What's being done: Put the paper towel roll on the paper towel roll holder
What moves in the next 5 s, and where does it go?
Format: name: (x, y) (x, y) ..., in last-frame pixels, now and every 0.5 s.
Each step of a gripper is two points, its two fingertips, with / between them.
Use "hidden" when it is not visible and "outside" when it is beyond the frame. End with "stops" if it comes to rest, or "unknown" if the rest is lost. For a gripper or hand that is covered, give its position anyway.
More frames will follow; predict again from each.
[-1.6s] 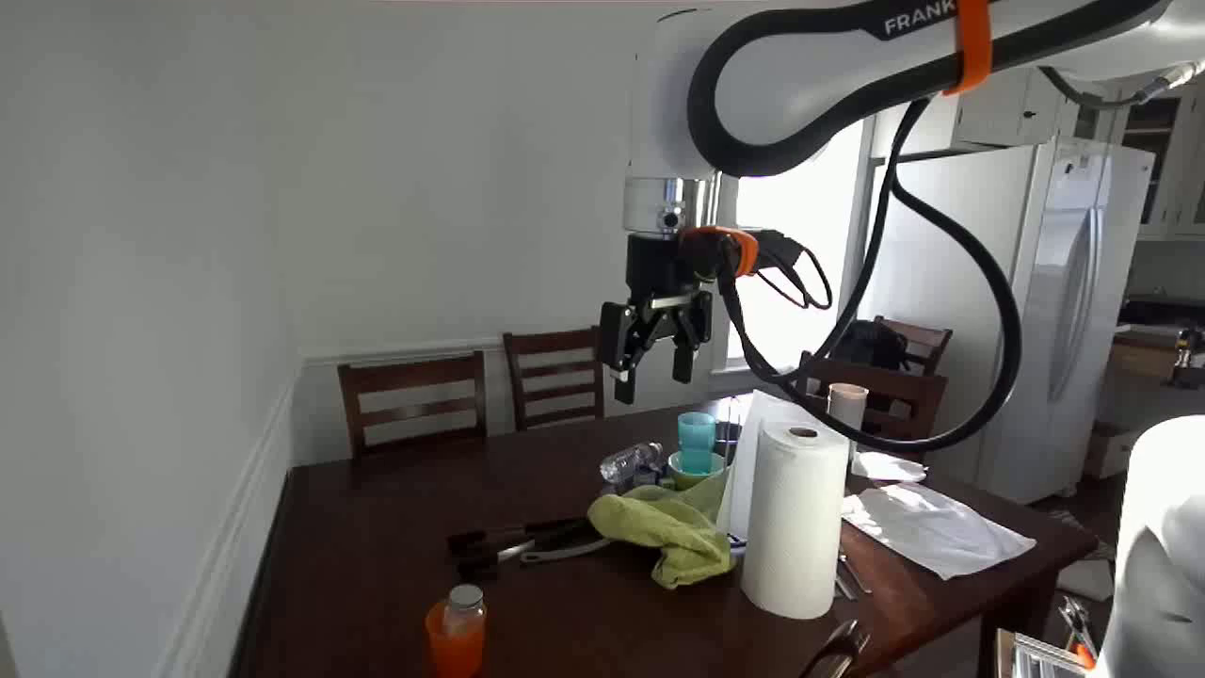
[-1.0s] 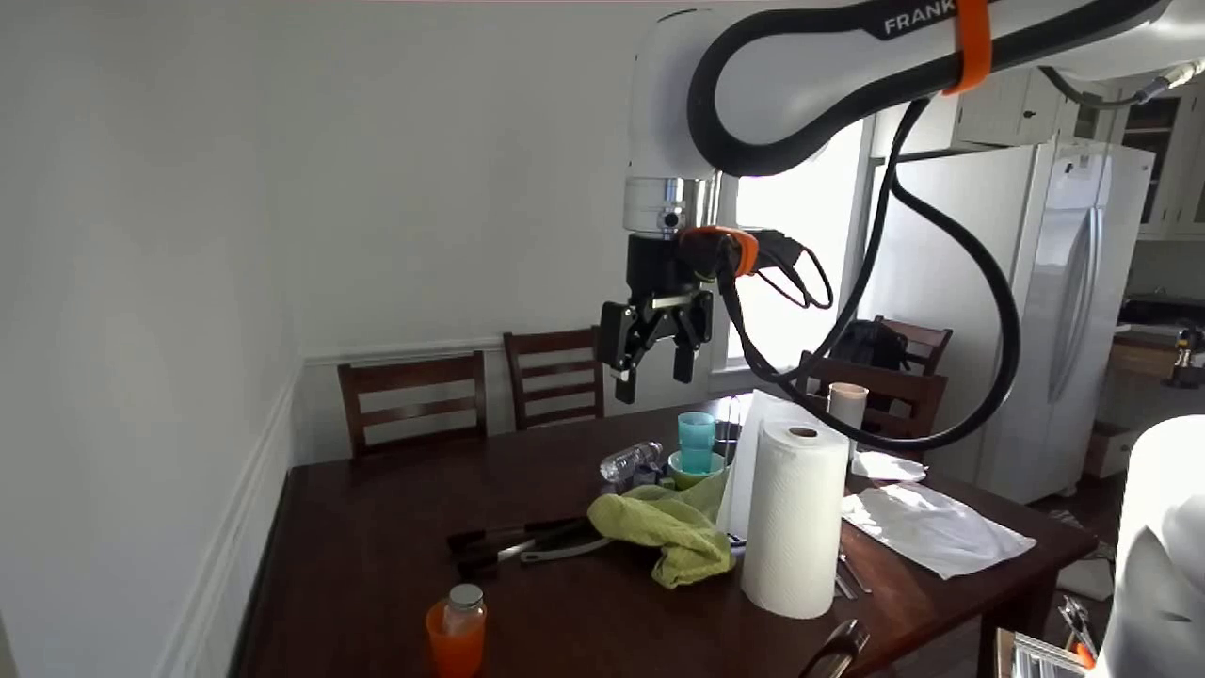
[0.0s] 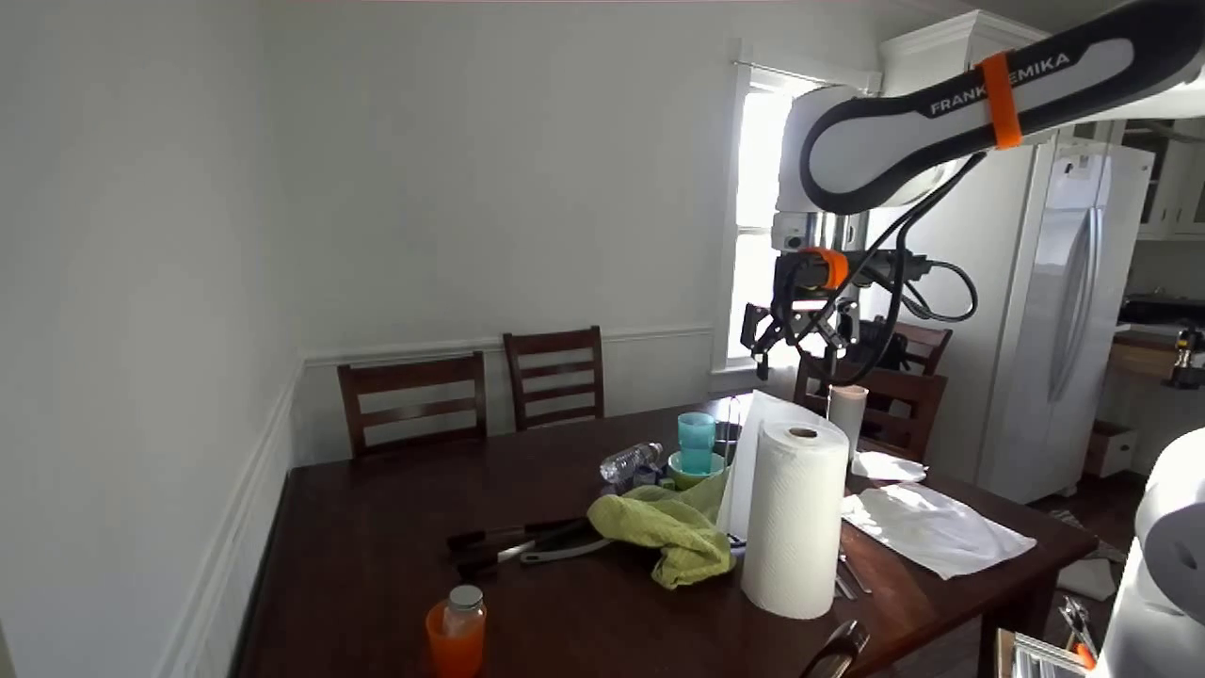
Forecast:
white paper towel roll: (795, 518) (795, 518) (795, 518) (795, 518) (795, 518) (795, 518) (795, 518) (794, 515) (791, 505) (792, 458) (795, 385)
gripper: (825, 372)/(764, 376) (867, 388)/(806, 389) (873, 389)/(812, 389) (872, 395)/(814, 394) (885, 421)/(827, 420) (874, 432)/(818, 429) (863, 440)/(808, 436) (850, 452)/(814, 448) (830, 445)/(818, 444) (830, 394)/(821, 392) (836, 312)/(827, 311)

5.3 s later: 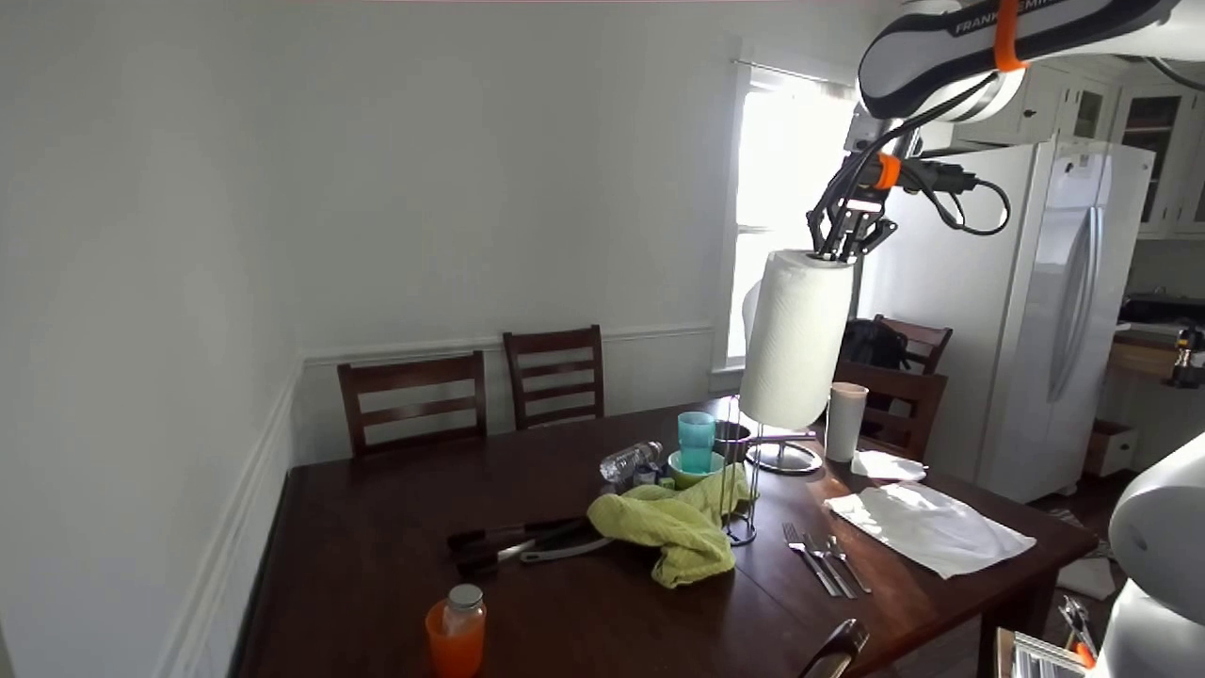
white paper towel roll: (795, 339) (782, 333) (761, 331) (776, 331) (772, 322) (761, 327) (750, 331) (754, 335) (757, 338) (757, 345) (752, 374)
gripper: (837, 276)/(828, 275) (824, 279)/(816, 278) (804, 280)/(797, 278) (817, 275)/(809, 274) (814, 262)/(805, 260) (805, 271)/(796, 269) (793, 274)/(786, 272) (799, 281)/(791, 279) (802, 279)/(794, 277) (799, 288)/(791, 287) (800, 304)/(780, 301)

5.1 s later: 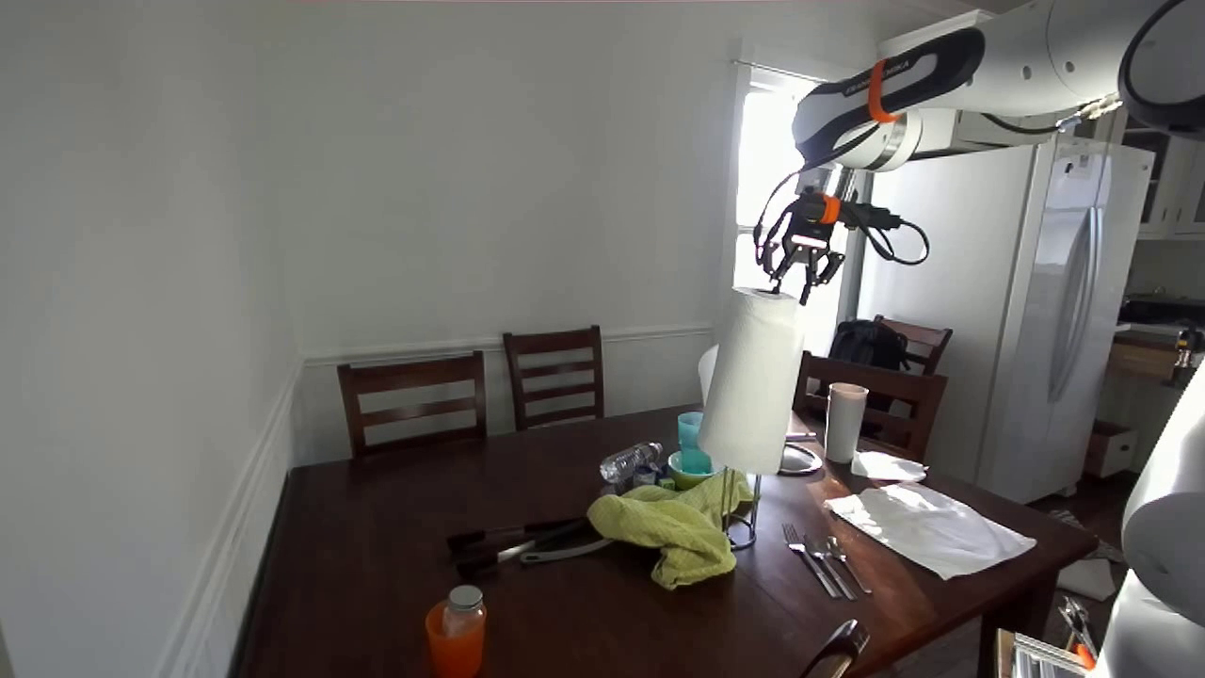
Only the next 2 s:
white paper towel roll: (751, 382) (747, 416) (743, 450) (742, 463) (742, 463)
gripper: (803, 304)/(777, 300) (815, 300)/(768, 293) (817, 296)/(770, 288) (835, 265)/(787, 254) (848, 254)/(799, 242)

